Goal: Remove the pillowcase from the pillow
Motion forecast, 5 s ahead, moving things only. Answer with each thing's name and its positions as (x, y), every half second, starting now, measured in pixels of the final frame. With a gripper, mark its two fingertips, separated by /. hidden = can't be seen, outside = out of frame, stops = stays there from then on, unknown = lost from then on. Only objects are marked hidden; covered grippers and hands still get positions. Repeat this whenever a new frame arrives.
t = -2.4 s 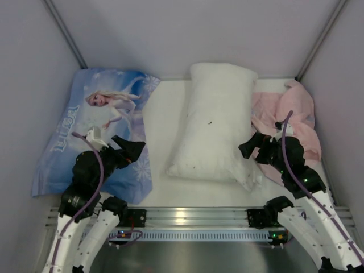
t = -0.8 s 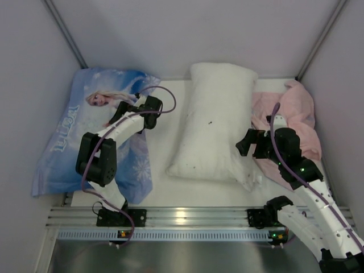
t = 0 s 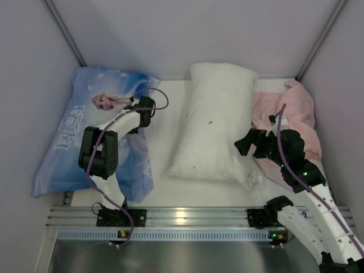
blue and pink Elsa pillowcase: (98, 134) (111, 135) (124, 136) (133, 135) (139, 136) (142, 136) (144, 136) stops
bare white pillow: (217, 126) (215, 127) (210, 129) (205, 126) (203, 125) (203, 125) (201, 124) (204, 124) (234, 123) (246, 120) (243, 119)
crumpled pink pillowcase: (287, 133) (286, 133) (285, 134) (284, 134) (282, 136) (282, 136) (281, 136) (282, 136) (289, 143) (290, 143) (287, 139)
robot's left gripper: (119, 132)/(119, 132) (122, 112)/(122, 112) (124, 116)/(124, 116) (122, 120)/(122, 120) (124, 121)/(124, 121) (128, 122)/(128, 122) (133, 122)/(133, 122) stops
robot's right gripper: (236, 143)/(254, 143) (239, 143)/(258, 148) (220, 154)/(235, 157) (202, 149)/(217, 148) (230, 123)/(247, 127) (228, 98)/(239, 106) (213, 96)/(220, 100) (221, 96)/(222, 96) (264, 101)/(265, 102) (262, 91)/(273, 108) (257, 112)/(272, 122)

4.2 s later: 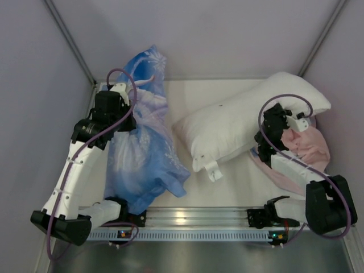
blue and pink Elsa pillowcase: (144, 136) (144, 136) (145, 136) (148, 136) (151, 135) (156, 134) (167, 138) (177, 148) (179, 151) stops
bare white pillow: (247, 120) (244, 119) (242, 118) (250, 106) (258, 94) (264, 89) stops
crumpled pink pillowcase: (292, 144) (289, 141) (286, 138) (283, 137) (279, 137) stops
robot's left gripper: (134, 122)/(134, 122) (134, 122)/(134, 122) (134, 122)/(134, 122) (133, 122)/(133, 122) (137, 123)/(137, 123) (142, 125)/(142, 125) (146, 135)/(146, 135) (147, 148)/(147, 148) (150, 150)/(150, 150) (151, 151)/(151, 151) (152, 152)/(152, 152)
robot's right gripper: (278, 105)/(279, 105) (252, 100)/(267, 114) (235, 144)/(235, 144) (209, 168)/(209, 168) (207, 112)/(207, 112) (221, 115)/(232, 119) (215, 118)/(231, 119) (231, 125)/(245, 121) (235, 107)/(252, 105) (228, 95)/(242, 97) (229, 84)/(240, 85)

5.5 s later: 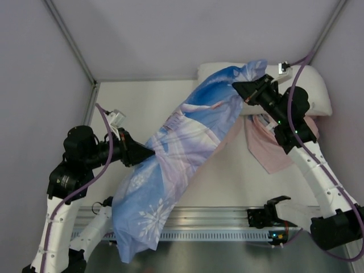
blue and pink Elsa pillowcase: (181, 152) (208, 179) (215, 185) (215, 185) (216, 185) (213, 181) (205, 176) (206, 176) (204, 174) (195, 155) (196, 148)
robot's left gripper: (153, 150)/(154, 151) (142, 143)/(154, 145) (162, 172)/(162, 172) (171, 182)/(171, 182) (196, 190)/(196, 190) (194, 164)/(194, 164) (174, 115)/(174, 115) (188, 174)/(188, 174) (197, 202)/(197, 202) (176, 160)/(176, 160) (144, 156)/(162, 151)
robot's right gripper: (234, 84)/(234, 84) (279, 118)/(279, 118) (300, 139)/(300, 139) (298, 139)/(298, 140) (293, 137)/(293, 137) (295, 140)/(295, 140) (282, 148)/(282, 148) (278, 150)/(278, 150) (278, 150)/(278, 150) (271, 153)/(271, 153) (273, 151)/(273, 151)

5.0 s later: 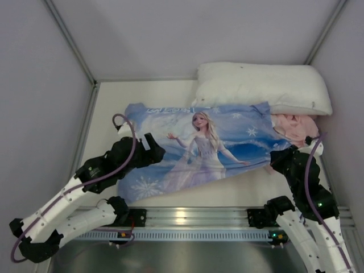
blue and pink Elsa pillowcase: (196, 148) (197, 150) (198, 148) (200, 158) (217, 151) (207, 127) (200, 139) (174, 152) (167, 153) stops
white inner pillow: hidden hidden hidden hidden (216, 152) (204, 128) (199, 140) (171, 151) (164, 152) stops
robot's left gripper: (146, 155)/(164, 151) (138, 160)/(159, 157) (153, 158)/(153, 158) (144, 141)/(144, 141) (158, 113)/(158, 113) (161, 88)/(162, 87) (139, 76)/(152, 70) (168, 141)/(180, 141) (186, 161)/(198, 164) (188, 165)/(202, 169) (194, 179)/(208, 185)
robot's right gripper: (273, 152)/(273, 152) (275, 149)/(275, 149) (273, 149)/(273, 149) (290, 141)/(290, 141) (278, 116)/(278, 116) (250, 106)/(250, 106) (255, 121)/(255, 122) (221, 130)/(221, 130) (228, 125)/(247, 130) (235, 154)/(250, 157) (227, 178)/(237, 179)

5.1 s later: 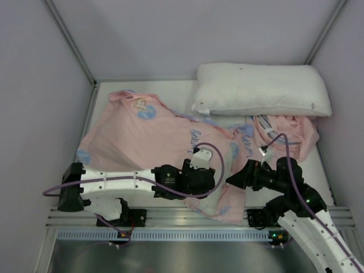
blue and pink Elsa pillowcase: (167, 154) (167, 152) (166, 152) (166, 151) (165, 149) (164, 147) (162, 146) (162, 142) (156, 137) (156, 138) (153, 140)
white inner pillow: (164, 152) (164, 151) (164, 150) (164, 150) (166, 147) (169, 148) (168, 149) (161, 143) (156, 138) (155, 139) (152, 141)
robot's left gripper: (194, 179)/(208, 185) (200, 170)/(200, 170) (203, 165)/(203, 165) (204, 164)/(204, 164) (198, 165)/(198, 165) (161, 148)/(161, 148) (160, 154)/(173, 152) (171, 170)/(188, 176) (168, 179)/(186, 179) (167, 176)/(183, 175) (173, 172)/(173, 172)
robot's right gripper: (227, 180)/(236, 180) (224, 184)/(234, 185) (217, 187)/(226, 187) (206, 193)/(216, 193) (207, 184)/(208, 184) (220, 177)/(220, 177) (212, 188)/(212, 188) (193, 181)/(194, 181) (186, 176)/(186, 176) (184, 182)/(184, 182) (179, 191)/(186, 186)

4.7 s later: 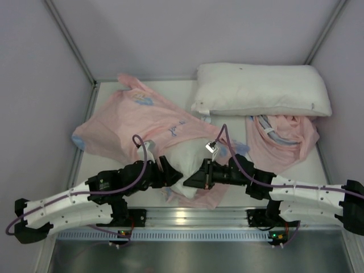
blue and pink Elsa pillowcase: (156, 138) (152, 141) (152, 144) (152, 146) (148, 148) (143, 149) (142, 147) (146, 145) (140, 147) (145, 149) (152, 150)
white inner pillow: (154, 139) (151, 143) (149, 145) (148, 147) (146, 149) (143, 150) (144, 147) (148, 144) (148, 148) (152, 152) (157, 154)
robot's left gripper: (169, 176)/(181, 174) (165, 170)/(165, 170) (156, 174)/(156, 174) (153, 175)/(153, 175) (145, 175)/(145, 175) (140, 175)/(140, 175) (145, 166)/(145, 166) (156, 153)/(156, 153) (147, 164)/(147, 164) (173, 169)/(173, 169) (195, 174)/(195, 174)
robot's right gripper: (184, 184)/(184, 184) (193, 181)/(204, 176) (204, 165)/(218, 164) (216, 163)/(216, 163) (217, 168)/(217, 168) (213, 164)/(213, 164) (212, 180)/(212, 180) (214, 175)/(214, 175) (218, 140)/(222, 141) (223, 137)/(240, 139) (219, 179)/(229, 180)

